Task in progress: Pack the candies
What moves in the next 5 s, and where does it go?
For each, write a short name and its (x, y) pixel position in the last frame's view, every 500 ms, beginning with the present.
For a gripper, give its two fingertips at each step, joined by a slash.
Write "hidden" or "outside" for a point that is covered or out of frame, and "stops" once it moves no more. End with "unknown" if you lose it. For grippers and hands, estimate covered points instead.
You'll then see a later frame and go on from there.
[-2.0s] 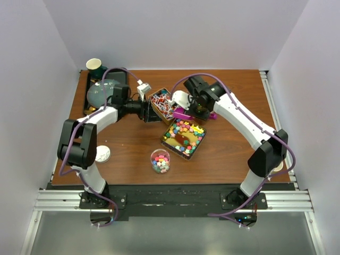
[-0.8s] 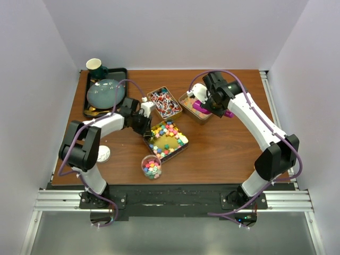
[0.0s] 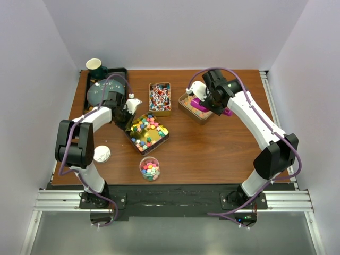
magenta plastic scoop: (208, 107) (207, 106) (221, 99) (227, 101) (229, 102) (224, 105) (218, 117) (212, 118) (205, 112) (203, 111) (201, 116)
dark tin of star candies: (147, 133) (137, 131) stops
copper tin of gummy candies: (198, 107) (198, 107) (200, 103) (200, 103) (202, 103) (198, 114) (191, 127) (190, 129) (190, 129) (191, 128) (193, 127)
robot's left gripper: (128, 127)/(130, 128) (117, 118)/(122, 121) (157, 80)/(163, 85) (178, 85)/(184, 89) (186, 96)/(189, 98) (180, 107)/(180, 108) (174, 114)/(175, 115) (152, 94)/(159, 99) (146, 121)/(148, 121) (149, 127)/(149, 127) (156, 131)/(156, 131)
robot's right gripper: (217, 112)/(219, 108) (216, 111)/(218, 107) (228, 106)/(231, 103) (235, 109)/(238, 106) (235, 109)/(238, 106) (232, 109)/(235, 106) (230, 120)/(230, 115) (226, 114)/(224, 110) (217, 98)/(214, 95) (213, 102)/(210, 100) (210, 110)/(206, 108)

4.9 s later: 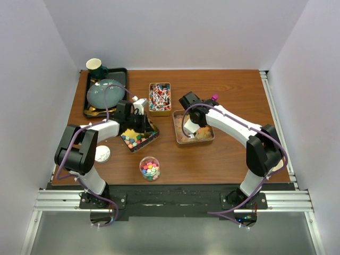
magenta plastic scoop: (202, 115) (199, 121) (204, 122) (200, 131) (190, 140) (184, 142) (180, 142) (175, 144) (171, 145) (166, 145) (165, 141)
dark tin of star candies: (138, 131) (139, 132) (142, 134) (147, 136) (148, 137) (148, 135) stops
copper tin of gummy candies: (193, 127) (194, 127) (194, 127) (193, 131) (189, 141) (187, 148) (184, 150) stops
robot's left gripper: (153, 130)/(153, 130) (160, 133)/(160, 133) (162, 136)/(162, 136) (168, 140)/(168, 140) (170, 141)/(170, 141) (169, 134)/(169, 134) (166, 122)/(168, 123) (142, 112)/(148, 115) (123, 113)/(133, 116) (117, 109)/(128, 112) (117, 109)/(128, 113)
robot's right gripper: (212, 106)/(208, 104) (210, 115)/(206, 112) (215, 115)/(212, 112) (210, 123)/(207, 121) (202, 135)/(199, 132) (197, 142)/(196, 138) (195, 143)/(194, 139) (194, 135)/(193, 131) (188, 137)/(185, 133) (177, 136)/(174, 132) (177, 139)/(173, 136)

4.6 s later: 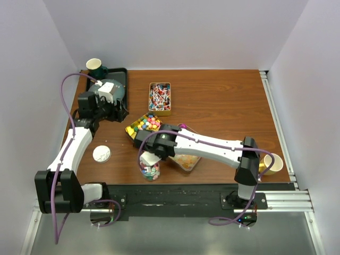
magenta plastic scoop: (165, 146) (165, 140) (166, 134) (174, 131) (188, 132) (200, 134) (195, 141) (184, 148) (175, 154) (173, 153) (173, 150)
copper tin of gummy candies: (184, 150) (184, 150) (184, 150) (184, 150) (184, 150) (184, 150) (184, 150) (179, 155) (176, 158) (174, 158) (173, 157)
robot's left gripper: (117, 109)/(128, 112) (117, 110)/(129, 113) (136, 118)/(136, 118) (152, 124)/(152, 124) (151, 126)/(151, 126) (145, 134)/(145, 134) (147, 141)/(147, 141) (152, 139)/(152, 139) (154, 139)/(154, 139) (156, 136)/(156, 136) (157, 131)/(159, 132)
robot's right gripper: (176, 137)/(172, 133) (178, 139)/(174, 135) (190, 124)/(188, 120) (177, 127)/(176, 122) (196, 130)/(195, 125) (209, 127)/(207, 123) (212, 133)/(210, 129) (201, 141)/(199, 137) (187, 148)/(186, 144) (187, 154)/(186, 150) (186, 150)/(186, 146)

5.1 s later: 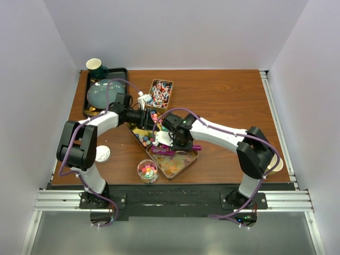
magenta plastic scoop: (173, 149) (174, 145) (172, 145) (167, 147) (165, 146) (167, 145) (169, 144) (168, 137) (163, 133) (155, 125) (144, 109)
robot's left gripper: (157, 129)/(159, 130) (154, 115)/(157, 116) (137, 114)/(142, 117) (128, 117)/(134, 119) (125, 115)/(131, 118) (126, 114)/(132, 117) (135, 120)/(140, 124) (146, 129)/(149, 132) (150, 131)/(150, 131) (145, 126)/(145, 126) (128, 110)/(128, 110)
robot's right gripper: (187, 150)/(187, 146) (194, 145)/(194, 140) (189, 141)/(188, 136) (179, 138)/(176, 134) (178, 135)/(174, 132) (181, 135)/(177, 132) (188, 131)/(186, 126) (187, 133)/(186, 129) (180, 132)/(179, 127) (194, 137)/(196, 117) (183, 150)/(183, 150)

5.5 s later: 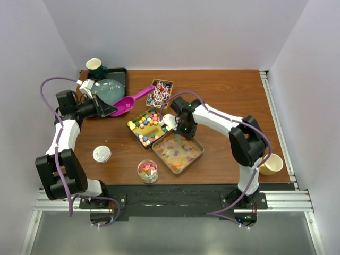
magenta plastic scoop: (130, 101) (127, 101) (125, 103) (122, 106) (119, 109) stops
dark tin of star candies: (150, 129) (150, 129) (150, 129) (150, 129) (150, 129) (150, 129) (150, 129) (150, 129) (150, 129) (149, 129) (143, 127)
gold tin of lollipops: (159, 95) (159, 95) (159, 95) (159, 95) (159, 95) (161, 95) (174, 96) (185, 107) (189, 123) (194, 133) (184, 135)
copper tin of gummy candies: (178, 152) (203, 130) (213, 119) (215, 116) (216, 115) (216, 115) (216, 116) (221, 118) (229, 121) (235, 123) (236, 123)
robot's left gripper: (116, 108)/(116, 108) (113, 108)/(113, 108) (113, 110)/(113, 110) (107, 112)/(107, 112) (107, 117)/(107, 117) (106, 119)/(106, 119) stops
robot's right gripper: (190, 139)/(190, 139) (211, 117)/(211, 117) (211, 99)/(217, 91) (171, 98)/(184, 93) (162, 99)/(175, 96) (168, 103)/(176, 101) (188, 102)/(190, 101) (199, 109)/(199, 109) (207, 119)/(207, 119) (209, 124)/(209, 123) (195, 128)/(195, 126)

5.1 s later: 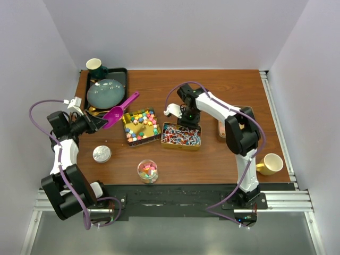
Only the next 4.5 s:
magenta plastic scoop: (118, 111) (137, 119) (146, 124) (147, 123) (147, 123) (178, 120) (202, 118) (204, 120) (204, 126) (199, 132)
gold tin of lollipops: (181, 136) (181, 136) (181, 136) (181, 136) (181, 136) (181, 136) (181, 136) (181, 136) (186, 136) (189, 137)
robot's left gripper: (106, 120)/(106, 120) (125, 123)/(125, 123) (133, 126)/(133, 126) (134, 125)/(134, 125) (134, 124)/(134, 124) (129, 122)/(134, 125) (148, 136)/(148, 136) (156, 140)/(156, 140) (165, 138)/(165, 138) (169, 137)/(169, 137)
robot's right gripper: (194, 129)/(195, 122) (187, 106)/(189, 94) (165, 121)/(163, 109) (162, 126)/(159, 116) (160, 123)/(159, 120) (193, 118)/(193, 114) (213, 117)/(212, 113) (215, 117)/(214, 113) (216, 122)/(215, 119) (208, 132)/(208, 128)

